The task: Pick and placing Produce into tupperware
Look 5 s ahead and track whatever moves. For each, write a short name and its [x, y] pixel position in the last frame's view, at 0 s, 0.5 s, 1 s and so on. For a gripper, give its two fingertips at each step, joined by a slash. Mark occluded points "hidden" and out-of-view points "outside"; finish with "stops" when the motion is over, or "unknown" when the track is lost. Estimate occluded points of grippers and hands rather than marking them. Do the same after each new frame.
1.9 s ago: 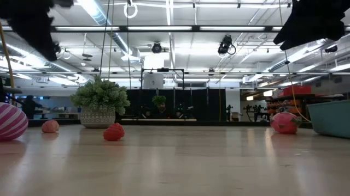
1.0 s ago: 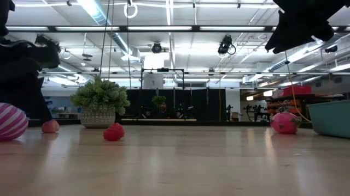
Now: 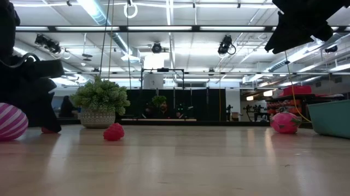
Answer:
small peach-colored fruit: [50, 127] [58, 123] [108, 89] [204, 26] [266, 55] [328, 85] hidden hidden hidden hidden hidden
robot's left gripper: [53, 131]/[59, 133] [57, 132]/[60, 133] [127, 84]/[129, 82] [212, 29]/[215, 26] [304, 44]/[308, 40] outside [347, 90]/outside [315, 88]/[329, 83] [252, 34]/[257, 28] outside outside
robot's right gripper: [265, 50]/[273, 53] [265, 50]/[273, 53] [266, 49]/[273, 52] [288, 30]/[291, 39] outside/[301, 6] outside outside outside [310, 9]/[307, 18] [280, 54]/[290, 65] [263, 88]/[278, 97]

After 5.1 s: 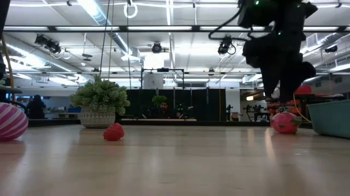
pink dragon fruit: [285, 123] [285, 123] [285, 123] [284, 122] [284, 108] [285, 73] [337, 72] hidden hidden hidden hidden
robot's right gripper: [267, 96]/[281, 104] [269, 108]/[285, 111] [277, 123]/[292, 123] [273, 132]/[286, 131] [274, 130]/[285, 131] [270, 79]/[282, 89] [348, 77]/outside outside outside [290, 73]/[307, 78] [279, 96]/[290, 96]

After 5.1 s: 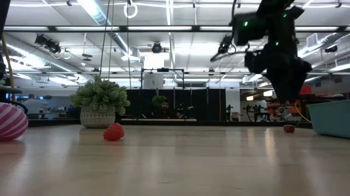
dark red grape: [289, 128] [296, 128] [304, 128] [312, 128] [312, 128] [312, 128] [312, 128] [312, 128] hidden hidden hidden
robot's right gripper: [283, 104]/[292, 103] [283, 127]/[293, 124] [285, 132]/[294, 129] [294, 130]/[300, 125] [295, 127]/[301, 122] [281, 122]/[286, 118] [288, 120]/[295, 115] [300, 124]/[307, 118] [301, 124]/[306, 120] [302, 122]/[302, 121] [274, 99]/[274, 99]

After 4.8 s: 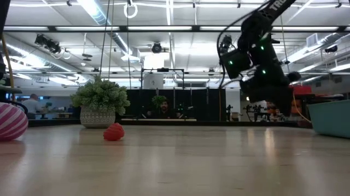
robot's left gripper: outside outside outside outside outside outside [73, 13]/[64, 5] [9, 80]/outside [5, 106]/outside [12, 127]/outside [17, 130]/outside
robot's right gripper: [290, 117]/[290, 117] [281, 76]/[281, 76] [344, 80]/[344, 80] [348, 99]/[348, 97] [320, 71]/[323, 72] outside/[323, 15] [343, 53]/[320, 71] [235, 53]/[234, 56] [223, 61]/[225, 63] stops

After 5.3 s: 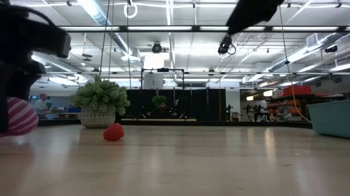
purple striped onion: [15, 117] [139, 40] [224, 24] [308, 41] [331, 63] [337, 84] hidden hidden hidden hidden hidden
robot's left gripper: [20, 128]/[1, 135] [135, 60]/[132, 52] [233, 9]/outside [319, 38]/[334, 25] [341, 83]/outside [346, 83]/outside [347, 76]/outside [303, 60]/[317, 50] [205, 62]/[207, 58] outside outside
robot's right gripper: [227, 31]/[227, 38] outside outside outside outside outside outside outside outside outside/[311, 41] outside

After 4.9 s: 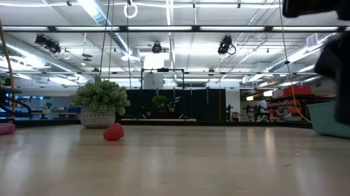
small pink berry: hidden hidden [349, 145] [349, 146] [349, 146] [347, 146] hidden hidden [348, 48] hidden hidden
robot's left gripper: outside outside outside outside outside [104, 3]/outside [103, 10]/outside [103, 10]/outside [103, 11]/outside [103, 10]/outside [103, 14]/outside
robot's right gripper: outside/[343, 117] outside outside/[339, 157] outside/[341, 158] outside/[340, 158] outside/[343, 158] outside [328, 50]/[324, 57] [341, 53]/[342, 53] outside outside

